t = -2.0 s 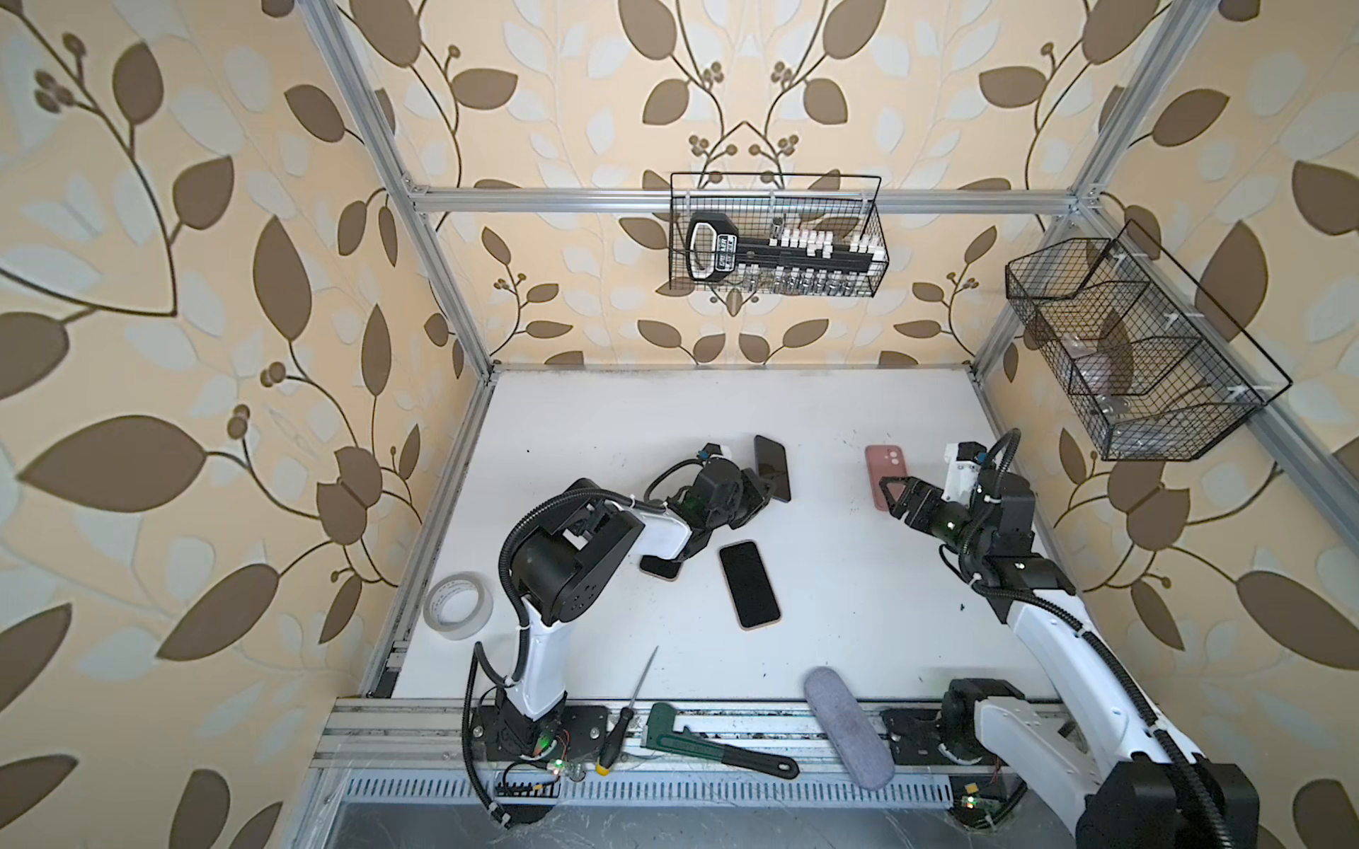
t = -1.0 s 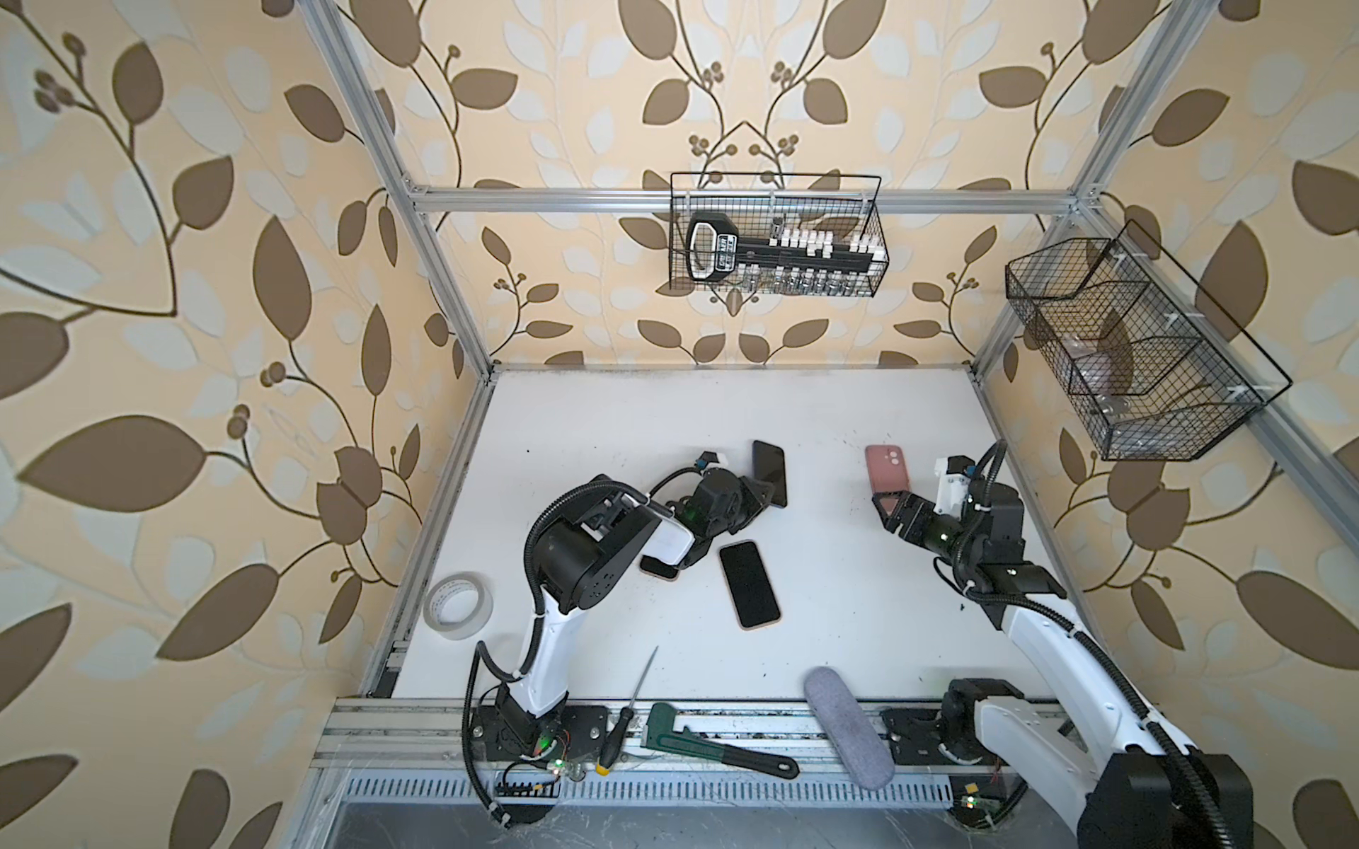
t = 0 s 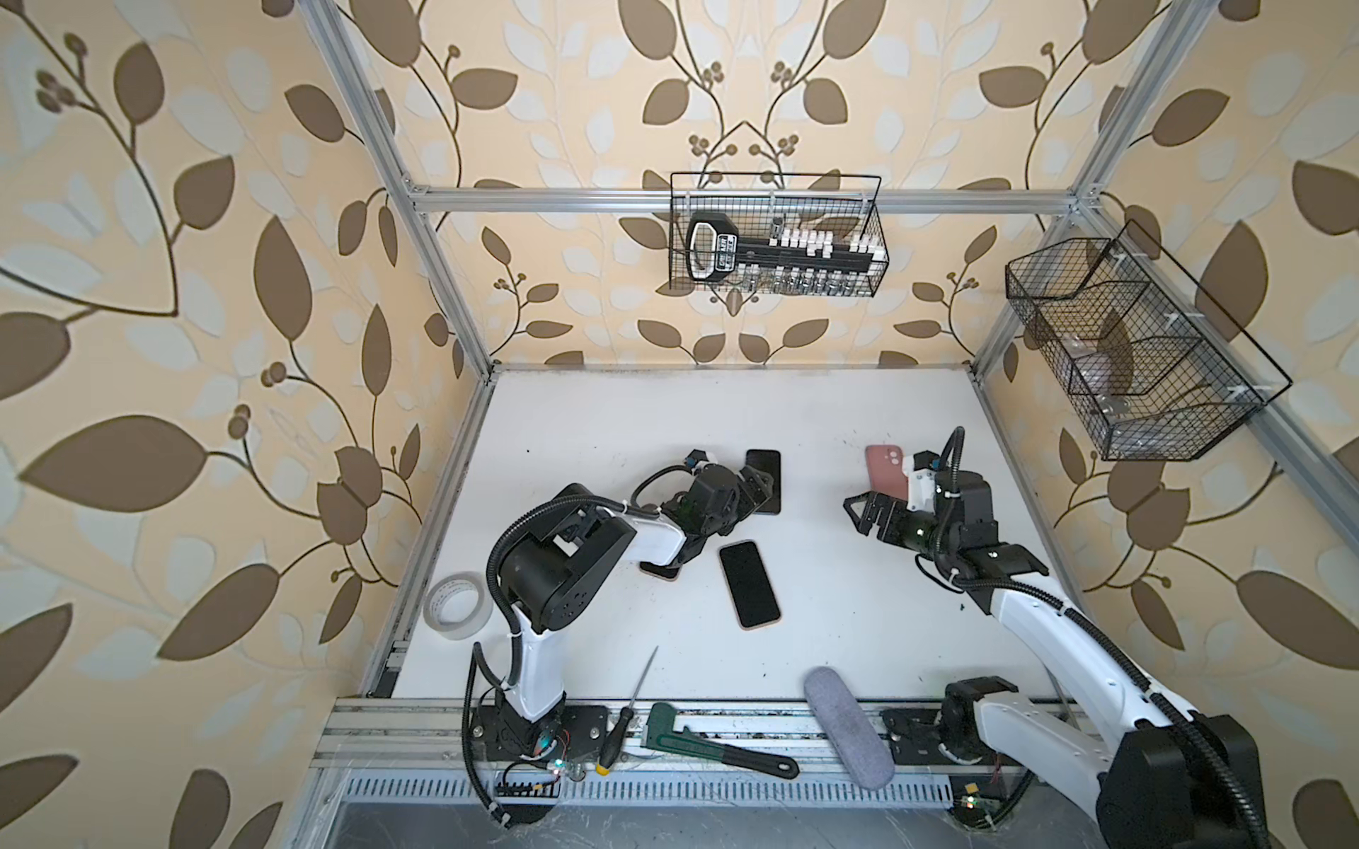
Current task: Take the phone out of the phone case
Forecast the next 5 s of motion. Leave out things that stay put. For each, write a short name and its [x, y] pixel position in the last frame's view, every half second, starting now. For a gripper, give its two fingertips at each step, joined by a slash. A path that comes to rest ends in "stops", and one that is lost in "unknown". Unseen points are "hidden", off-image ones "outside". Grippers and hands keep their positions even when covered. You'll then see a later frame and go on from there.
left gripper: [762, 473]/[767, 492] [756, 454]/[760, 475] [650, 437]/[665, 458] [631, 444]/[648, 463] [613, 450]/[632, 467] [595, 456]/[616, 471] [597, 456]/[618, 471] [597, 457]/[618, 471] [600, 460]/[622, 472] [617, 469]/[633, 483] [684, 497]/[663, 521]
right gripper: [845, 503]/[860, 531] [815, 518]/[830, 548] [754, 543]/[764, 575] [744, 559]/[766, 576] [734, 574]/[767, 577] [724, 590]/[769, 577] [722, 597]/[771, 584] [723, 599]/[771, 585] [727, 598]/[771, 583] [729, 591]/[771, 577] [729, 570]/[770, 555]

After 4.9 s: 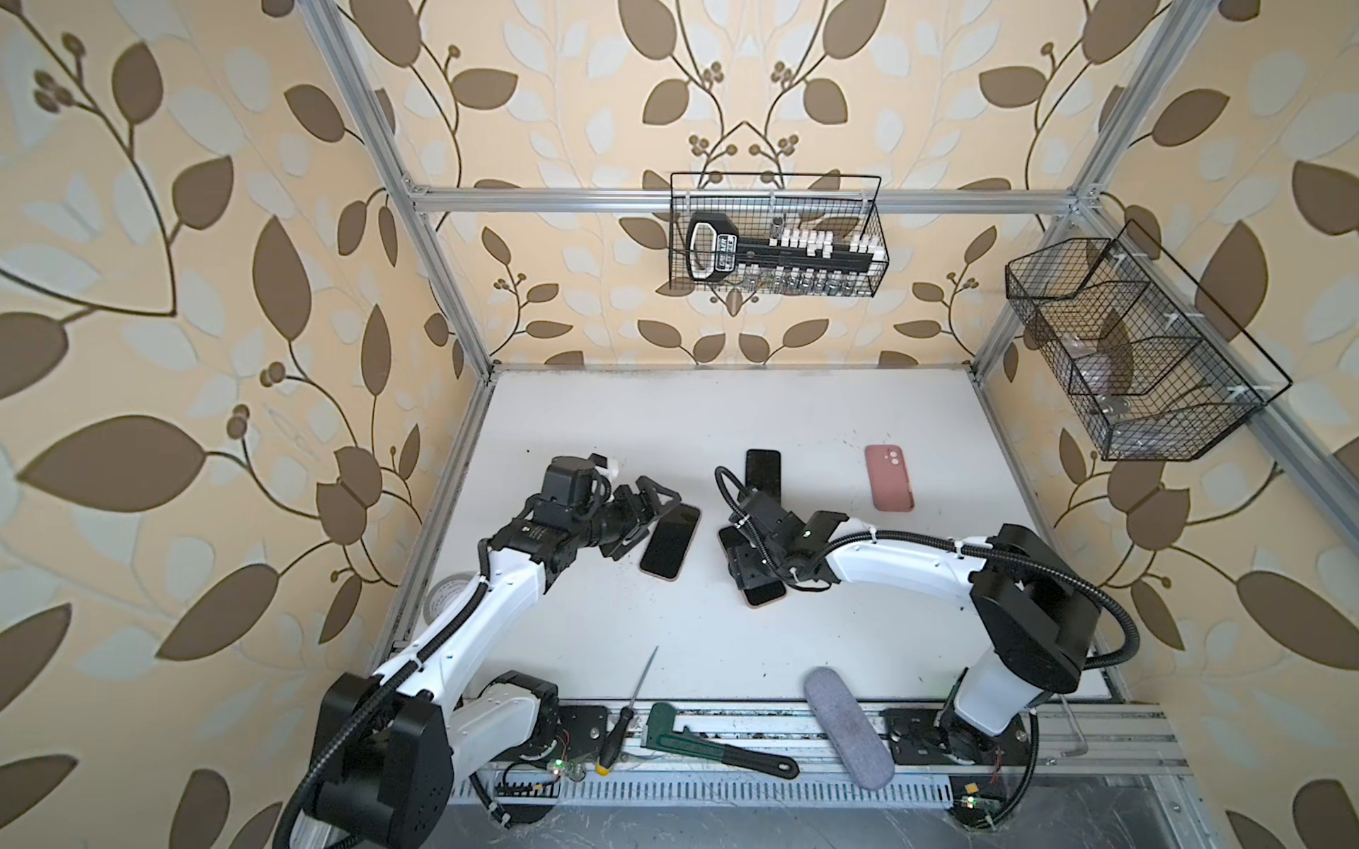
large black-screen phone: [752, 562] [744, 540] [738, 536] [735, 532] [735, 523] [735, 498] [737, 463] stops
pink phone case: [752, 562] [744, 540] [738, 536] [735, 532] [735, 523] [735, 498] [737, 465] stops
left gripper: [679, 497]/[658, 520] [713, 500]/[696, 526] [717, 500]/[706, 522] [713, 498]/[708, 515] [713, 493]/[709, 507] [711, 474]/[709, 487] [711, 443]/[707, 458] stops
right gripper: [730, 573]/[771, 558] [723, 549]/[763, 536] [717, 542]/[758, 529] [716, 535]/[756, 523] [725, 519]/[758, 516] [754, 490]/[764, 512] [761, 497]/[771, 512] [752, 495]/[761, 510] stops

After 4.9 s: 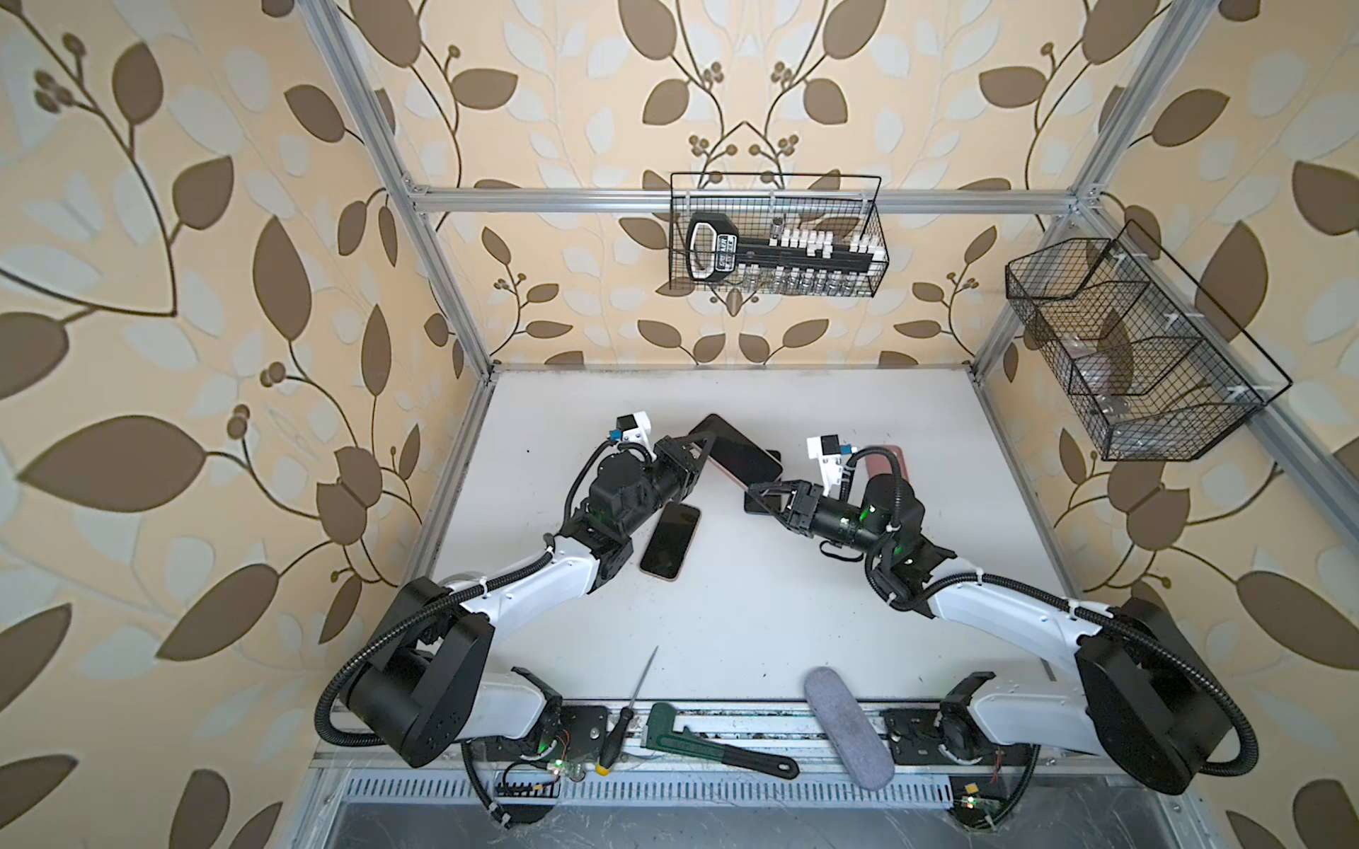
left gripper: [711, 437]/[707, 450] [709, 436]/[705, 449] [707, 435]/[703, 448] [707, 435]/[703, 448] [707, 435]/[703, 448] [698, 413]/[692, 427] [720, 405]/[712, 416] [734, 413]/[725, 420] stops
right gripper: [750, 486]/[758, 503] [750, 485]/[758, 502] [750, 485]/[759, 502] [752, 490]/[763, 507] [754, 495]/[767, 512] [800, 477]/[785, 496] [801, 467]/[786, 490] [780, 477]/[766, 500] [770, 484]/[756, 506] stops

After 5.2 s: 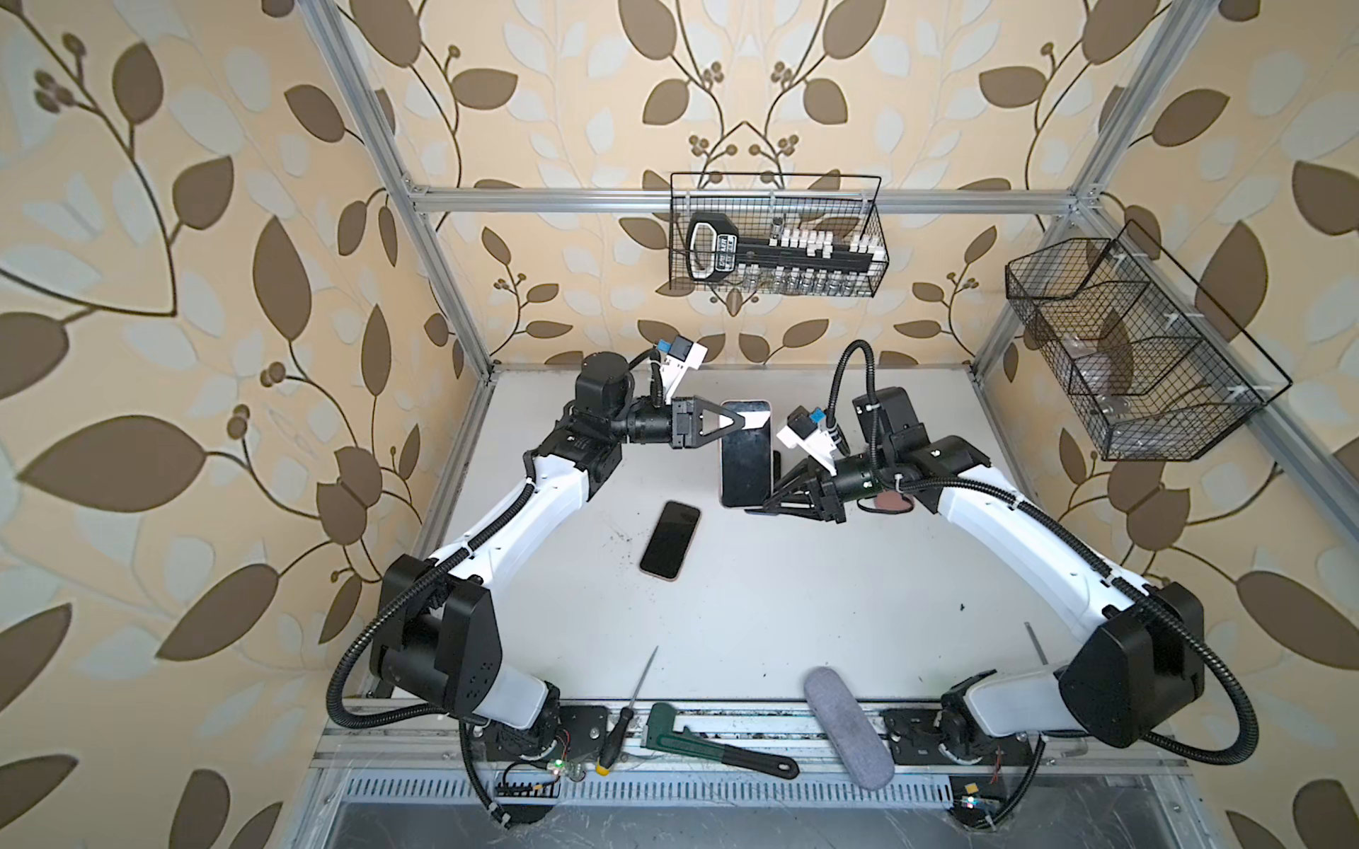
large black-screen phone: [745, 454] [747, 456] [747, 456] [747, 455] [745, 450] [751, 452] [756, 438] [745, 434] [733, 429] [718, 431] [716, 429]
pink phone case: [745, 454] [747, 456] [747, 456] [747, 455] [745, 450] [751, 452] [756, 440] [745, 436] [733, 431] [718, 433] [716, 431]
left gripper: [743, 420]/[735, 427] [745, 422]/[737, 429] [745, 422]/[737, 429] [747, 419]/[738, 426] [749, 414]/[741, 421] [756, 414]/[747, 420] [754, 402]/[744, 412] [735, 401]/[724, 414] [715, 400]/[707, 415] [696, 403]/[688, 420] [692, 405]/[686, 420]
right gripper: [769, 490]/[756, 509] [771, 490]/[760, 509] [772, 492]/[762, 511] [771, 492]/[761, 512] [769, 490]/[758, 512] [773, 488]/[762, 510] [783, 478]/[772, 503] [794, 462]/[783, 489] [801, 454]/[788, 476] [803, 452]/[788, 467] [788, 454]/[779, 463]

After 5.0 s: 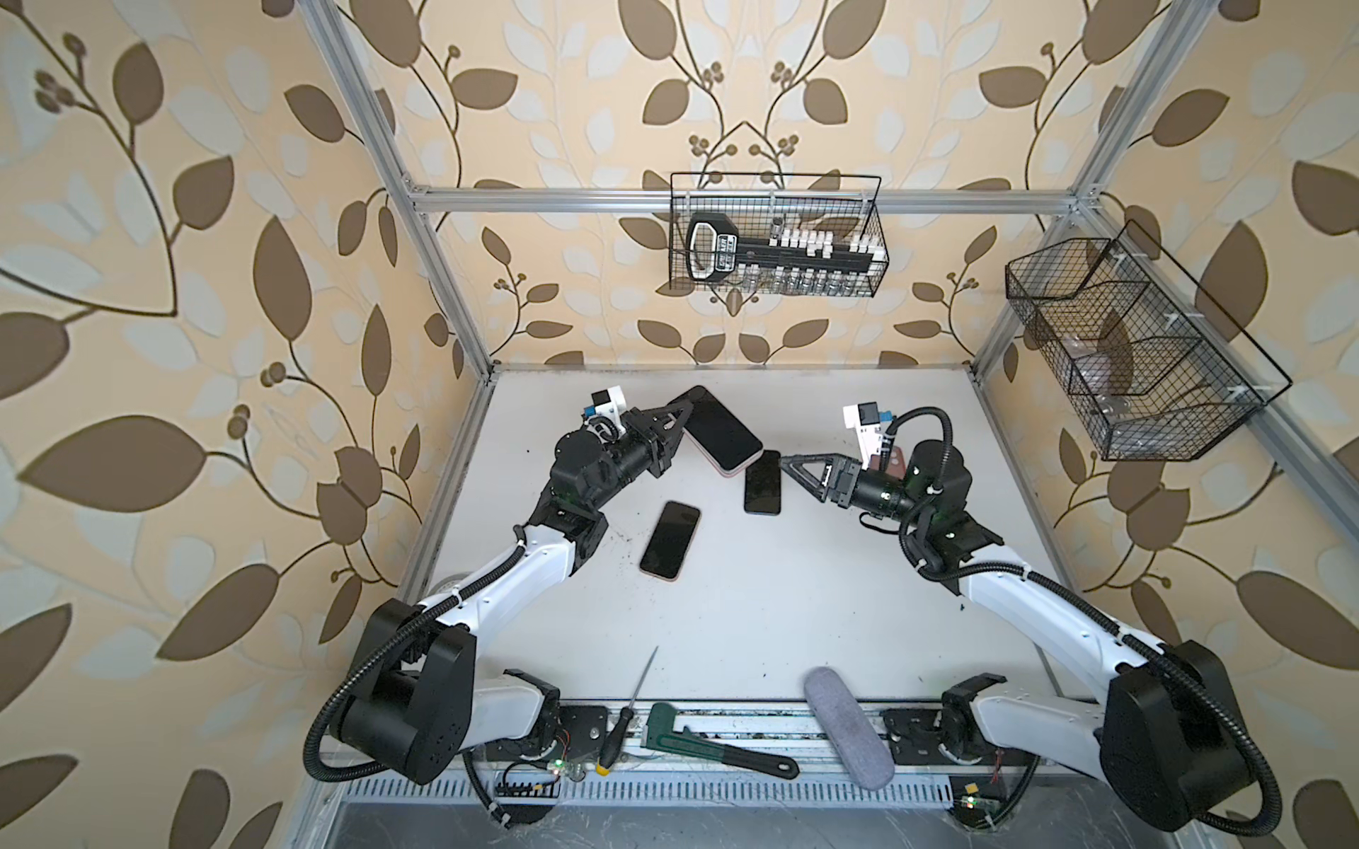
large black-screen phone: [716, 429] [722, 429] [730, 433] [738, 437] [747, 439] [749, 435] [754, 433] stops
pink phone case: [716, 431] [722, 431] [730, 435] [738, 440] [747, 441] [749, 438] [754, 435] stops
left gripper: [692, 405]/[686, 420] [696, 405]/[690, 420] [706, 409]/[699, 424] [715, 412]/[709, 426] [726, 410]/[719, 425] [728, 406]/[722, 423] [732, 405]/[724, 422] [735, 405]/[724, 422] [729, 399]/[722, 422] [724, 393]/[720, 426] [727, 410]/[721, 452]

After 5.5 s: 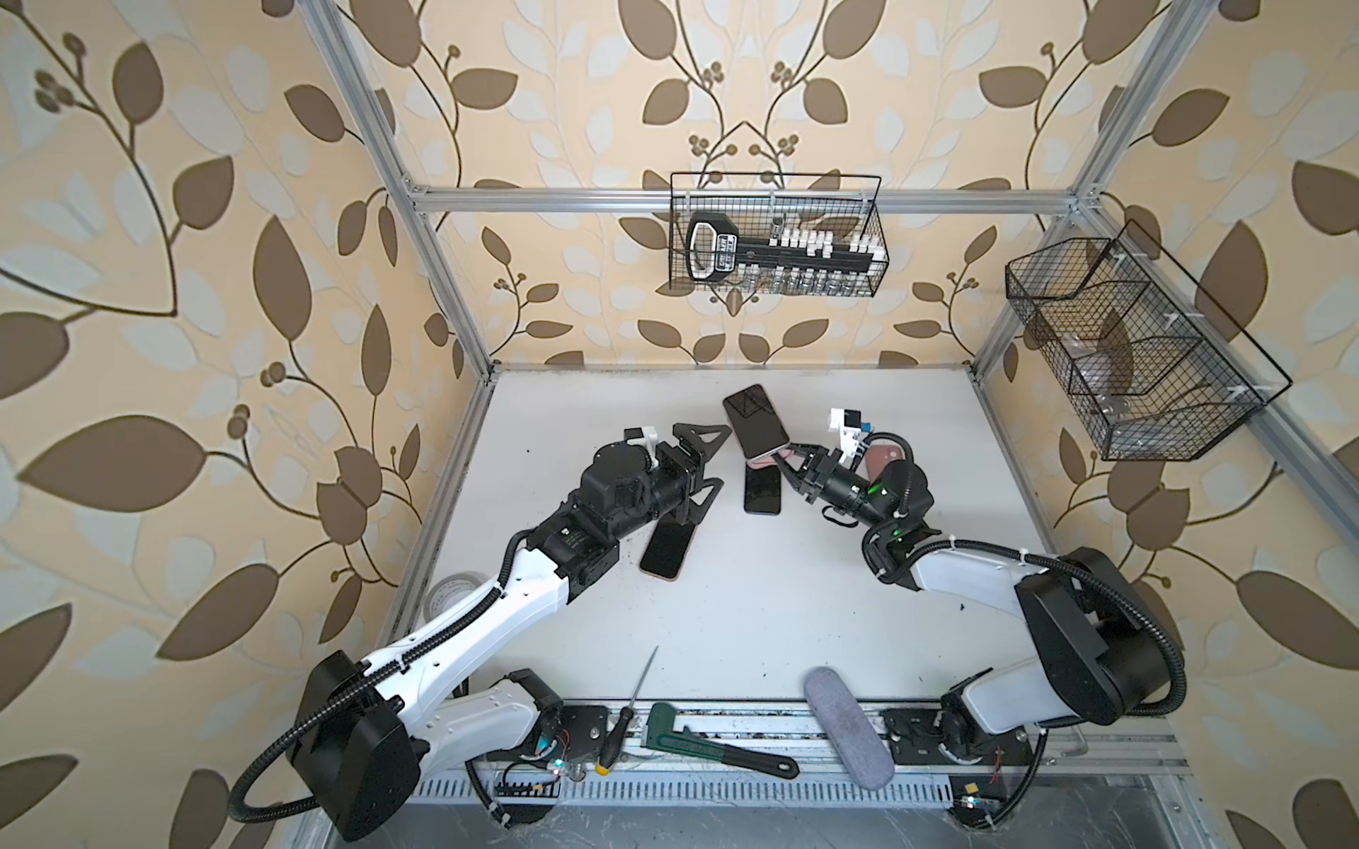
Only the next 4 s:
left gripper: [730, 429]/[722, 482] [735, 429]/[730, 482] [743, 431]/[741, 480] [742, 429]/[743, 477] [746, 427]/[744, 478] [747, 436]/[740, 478] [745, 448]/[738, 471] [745, 450]/[741, 466] [750, 441]/[746, 456]
right gripper: [781, 450]/[775, 461] [779, 450]/[773, 461] [777, 452]/[769, 463] [774, 455]/[766, 466] [770, 460]/[762, 471] [766, 467]/[758, 477] [763, 469]/[754, 480] stops

